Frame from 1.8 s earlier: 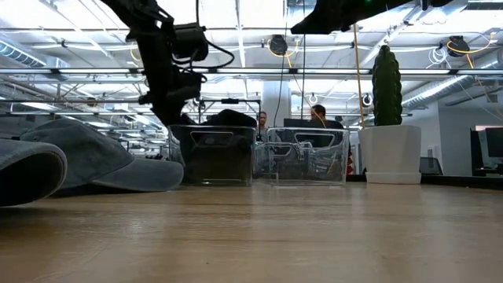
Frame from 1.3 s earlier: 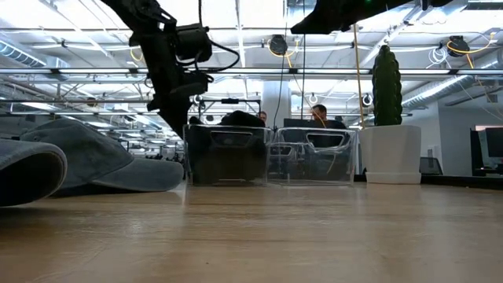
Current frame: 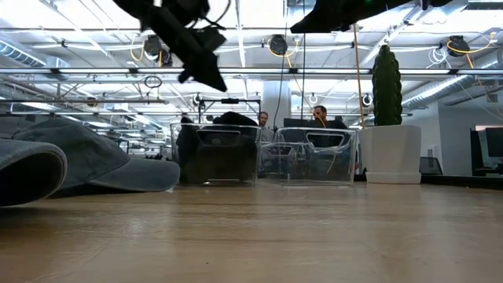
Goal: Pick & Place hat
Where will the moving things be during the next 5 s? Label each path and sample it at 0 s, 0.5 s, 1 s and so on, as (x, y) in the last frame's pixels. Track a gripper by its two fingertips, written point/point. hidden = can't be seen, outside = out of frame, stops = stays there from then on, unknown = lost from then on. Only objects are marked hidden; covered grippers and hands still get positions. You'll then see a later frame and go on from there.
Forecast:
black baseball cap: hidden hidden hidden hidden hidden hidden hidden hidden hidden (465, 178) (455, 177)
robot's left gripper: (226, 90)/(226, 90) (250, 123)/(250, 123) (245, 127)/(245, 127) (244, 147)/(244, 147) (243, 88)/(243, 88) outside outside stops
robot's right gripper: (292, 32)/(302, 31) (292, 34)/(303, 33) (293, 36)/(303, 35) (293, 36)/(303, 35) (293, 35)/(303, 33) outside outside outside outside outside (431, 93)/(430, 94)

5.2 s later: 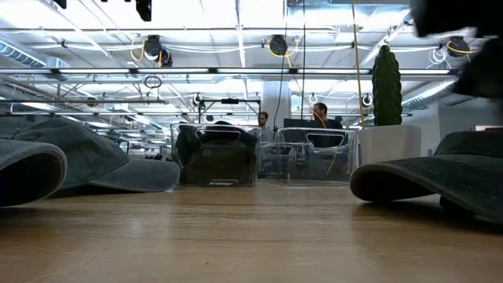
black baseball cap: (448, 176) (449, 176) (435, 177) (387, 177) (336, 155) (307, 101) (277, 47) (268, 27) (274, 30) (288, 30) (299, 28)
robot's left gripper: outside outside outside outside outside outside outside outside outside (211, 25)/(211, 24) (216, 36)/(216, 34)
robot's right gripper: outside outside outside (455, 159)/(469, 186) (378, 113)/(381, 141) (309, 5)/(309, 6) outside outside outside outside outside

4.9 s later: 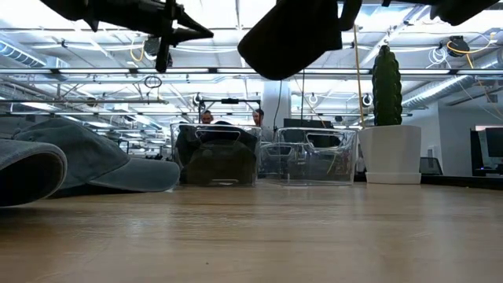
black baseball cap: (299, 30) (299, 22) (297, 19) (293, 15) (291, 14) (266, 32) (231, 39) (230, 20) hidden hidden hidden
robot's left gripper: (214, 35)/(214, 34) (228, 63)/(233, 35) (251, 50)/(251, 17) (273, 25)/outside (265, 13)/(265, 11) (237, 25)/(237, 25) (204, 30)/(204, 30) outside outside outside outside
robot's right gripper: outside outside outside outside outside (294, 14)/(294, 14) (299, 28)/(299, 28) (289, 56)/(289, 54) (270, 66)/(273, 48) (263, 50)/(267, 50) outside/(253, 9)

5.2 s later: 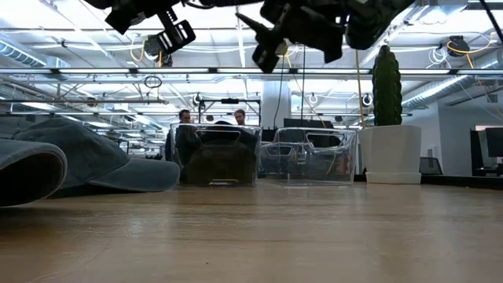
black baseball cap: hidden hidden (228, 4) (244, 29) (266, 77) (264, 31) (263, 14) (261, 11) stops
robot's left gripper: outside outside outside outside outside (219, 2)/outside (227, 7)/outside (235, 5)/outside outside outside (247, 0)/outside
robot's right gripper: outside/(240, 9) outside outside outside (287, 23)/(287, 23) outside outside outside outside outside outside

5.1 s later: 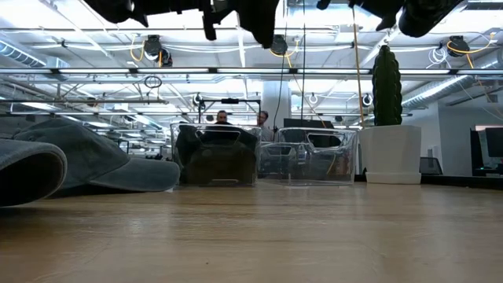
black baseball cap: (258, 9) (262, 6) (266, 2) (268, 3) (240, 8) (204, 14) (195, 58) (198, 91) (204, 102) (210, 105) (211, 107)
robot's left gripper: outside outside outside outside outside outside (214, 27)/(215, 26) (220, 68)/(220, 68) (218, 91)/(219, 91) (226, 89)/(226, 89) (227, 107)/(227, 107)
robot's right gripper: outside outside outside outside (276, 2)/(283, 11) (274, 22)/(287, 27) (276, 18)/(287, 26) stops

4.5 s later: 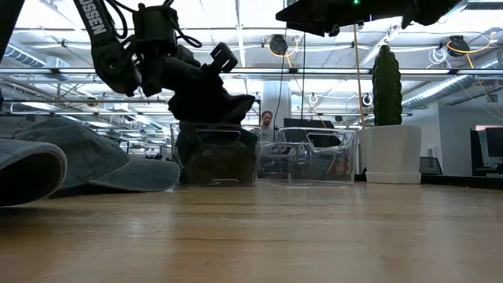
black baseball cap: (210, 105) (211, 107) (209, 105) (209, 108) (216, 113) (222, 108) (221, 108) (220, 113) (222, 116) stops
clear plastic bin: (215, 155) (215, 155) (215, 155) (215, 155) (220, 155) (226, 155) stops
dark olive cap: (218, 154) (218, 154) (218, 154) (218, 154) (222, 155) (228, 156) stops
robot's left gripper: (226, 89)/(226, 89) (227, 107)/(227, 107) (225, 86)/(225, 86) (215, 83)/(215, 83) (224, 112)/(224, 112) (238, 94)/(244, 81) (241, 83)/(253, 64) (234, 106)/(248, 82) (249, 105)/(261, 76) (224, 70)/(235, 45) (216, 65)/(222, 59)

